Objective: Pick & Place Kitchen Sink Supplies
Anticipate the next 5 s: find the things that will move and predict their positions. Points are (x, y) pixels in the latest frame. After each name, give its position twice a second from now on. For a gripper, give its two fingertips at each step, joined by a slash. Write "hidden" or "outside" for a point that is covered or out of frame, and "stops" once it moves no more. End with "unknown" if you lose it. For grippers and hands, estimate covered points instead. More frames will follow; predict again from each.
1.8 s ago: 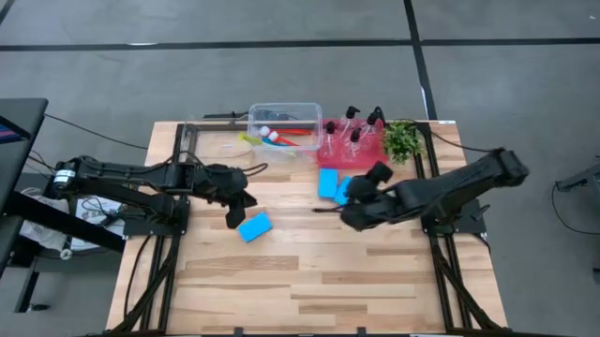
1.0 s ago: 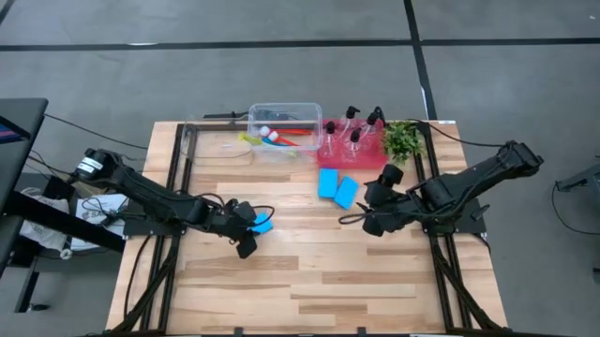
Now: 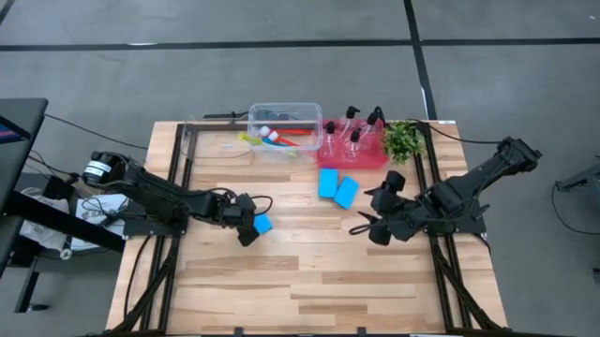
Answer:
light blue sponge: (255, 227) (261, 228) (267, 230) (281, 227) (266, 179) (239, 139) (218, 122) (224, 140) (219, 145) stops
left gripper: (253, 230)/(250, 223) (258, 230)/(256, 224) (263, 230)/(262, 225) (277, 226)/(277, 223) (261, 179)/(261, 176) (233, 141)/(231, 138) (212, 124)/(209, 121) (218, 137)/(214, 134) (231, 143)/(219, 136) (250, 145)/(245, 139) (263, 161)/(260, 154)
right gripper: (357, 212)/(364, 193) (357, 212)/(364, 193) (357, 212)/(364, 193) (357, 212)/(363, 193) (350, 211)/(357, 193) (342, 207)/(350, 189) (333, 203)/(342, 186) (323, 212)/(332, 196) (320, 216)/(329, 199) (323, 207)/(335, 193) (338, 208)/(352, 195)

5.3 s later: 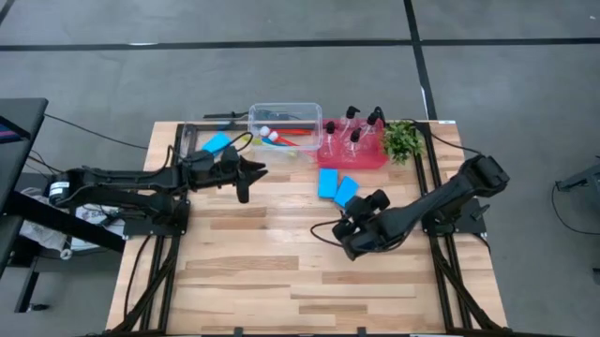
light blue sponge: (346, 192) (346, 192) (346, 192) (346, 192) (346, 192) (346, 194) (341, 207) (327, 226) (318, 235) (318, 233) (321, 229)
dark blue sponge: (345, 195) (345, 195) (345, 195) (345, 195) (345, 195) (345, 196) (340, 202) (324, 216) (314, 225) (315, 224) (318, 220)
right gripper: (339, 211)/(354, 198) (336, 206)/(354, 199) (334, 202)/(353, 197) (333, 198)/(352, 195) (335, 196)/(352, 196) (340, 199)/(348, 199) (339, 210)/(344, 206) (325, 227)/(328, 221) (318, 238)/(321, 229) (320, 238)/(323, 226) (322, 234)/(325, 223)

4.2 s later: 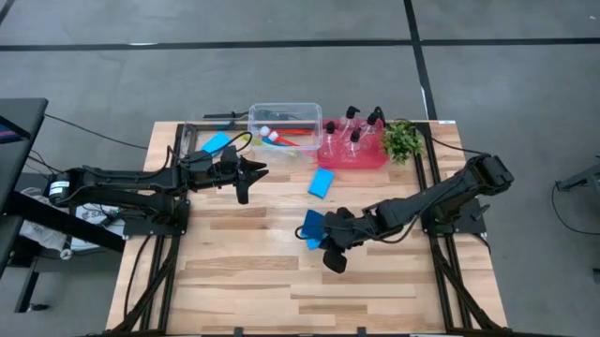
light blue sponge: (317, 236) (319, 232) (322, 228) (322, 227) (317, 236) (314, 239) (302, 236) (295, 210) (292, 195) (294, 189) (295, 182)
left gripper: (269, 171)/(266, 165) (269, 171)/(267, 164) (269, 171)/(267, 164) (269, 171)/(267, 165) (270, 175)/(268, 169) (270, 175)/(268, 169) (270, 176)/(268, 170) (269, 179)/(269, 175) (271, 180)/(271, 177) (274, 179)/(274, 176) (277, 179)/(277, 176)
right gripper: (319, 240)/(322, 228) (321, 236)/(324, 225) (323, 233)/(326, 222) (324, 232)/(326, 221) (321, 239)/(323, 231) (318, 244)/(319, 238) (310, 245)/(311, 240) (301, 222)/(302, 218) (298, 208)/(299, 205) (299, 202)/(300, 198) (299, 195)/(300, 191)

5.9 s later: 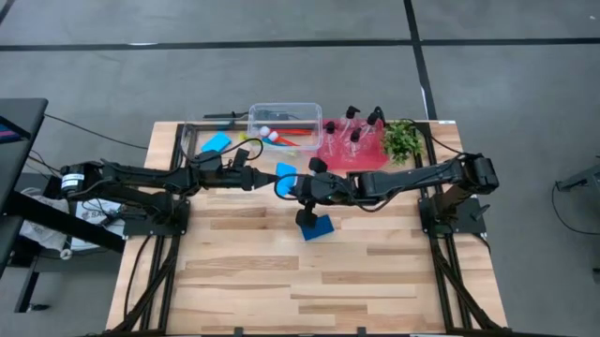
light blue sponge: (285, 180) (280, 183) (280, 182) (280, 183) (280, 183) (280, 181) (277, 172) (274, 160) (254, 140) (221, 122) (217, 118)
left gripper: (279, 179)/(279, 176) (279, 179)/(279, 176) (279, 180)/(279, 177) (279, 180)/(279, 178) (279, 180)/(279, 178) (279, 177)/(279, 175) (277, 168)/(277, 166) (274, 157)/(273, 155) (251, 139)/(250, 136) (220, 123)/(218, 120) (215, 117)/(212, 114)
right gripper: (289, 193)/(290, 189) (282, 195)/(283, 191) (282, 195)/(283, 191) (280, 198)/(282, 192) (279, 205)/(281, 193) (283, 210)/(286, 194) (297, 201)/(300, 187) (317, 186)/(320, 176) (318, 172)/(321, 163) (319, 168)/(322, 158) (309, 180)/(312, 171)

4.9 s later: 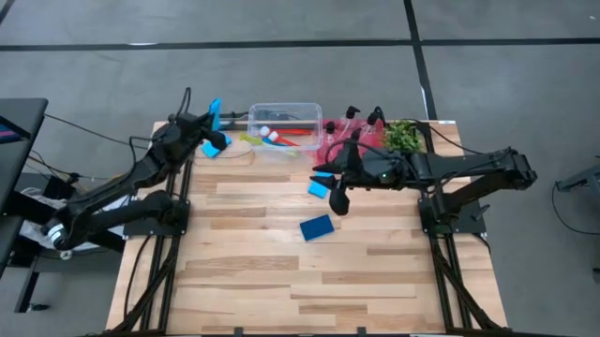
light blue sponge: (215, 115) (228, 132) (242, 148) stops
dark blue sponge: (317, 227) (317, 227) (317, 227) (317, 227) (317, 227) (317, 227) (316, 227) (315, 227) (314, 224) (303, 206) (297, 196)
left gripper: (214, 116)/(211, 113) (222, 119)/(216, 116) (231, 123)/(221, 119) (241, 139)/(234, 134) (251, 156)/(247, 150) (262, 173)/(260, 166) (262, 173)/(260, 165) (262, 172)/(260, 165) (262, 172)/(260, 165) (262, 174)/(261, 168) (264, 184)/(264, 177)
right gripper: (309, 178)/(312, 168) (307, 191)/(310, 182) (306, 204)/(307, 195) (309, 213)/(311, 202) (313, 222)/(314, 209) (317, 230)/(317, 216) (317, 230)/(317, 218) (320, 228)/(320, 220) (321, 224)/(321, 219) (314, 206)/(314, 203) (310, 196)/(310, 193)

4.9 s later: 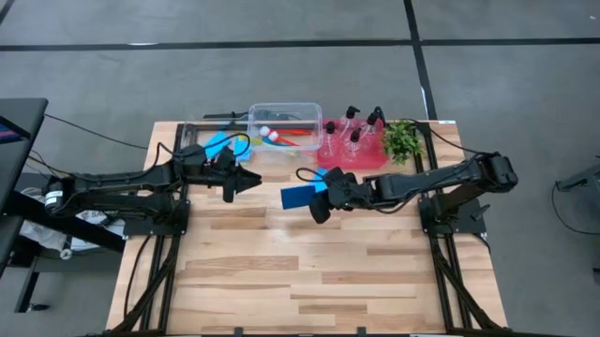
dark blue sponge: (298, 197) (295, 191) (293, 189) (293, 189) (292, 188) (292, 183) (277, 159) (238, 138) (216, 126) (222, 130) (229, 135)
left gripper: (262, 183)/(262, 176) (272, 191)/(272, 183) (278, 192)/(277, 186) (279, 190)/(279, 186) (281, 188)/(281, 185) (282, 184)/(282, 182) (266, 164)/(265, 161) (232, 145)/(230, 142) (212, 134)/(209, 131) (215, 134)/(207, 131) (216, 132)/(203, 128)

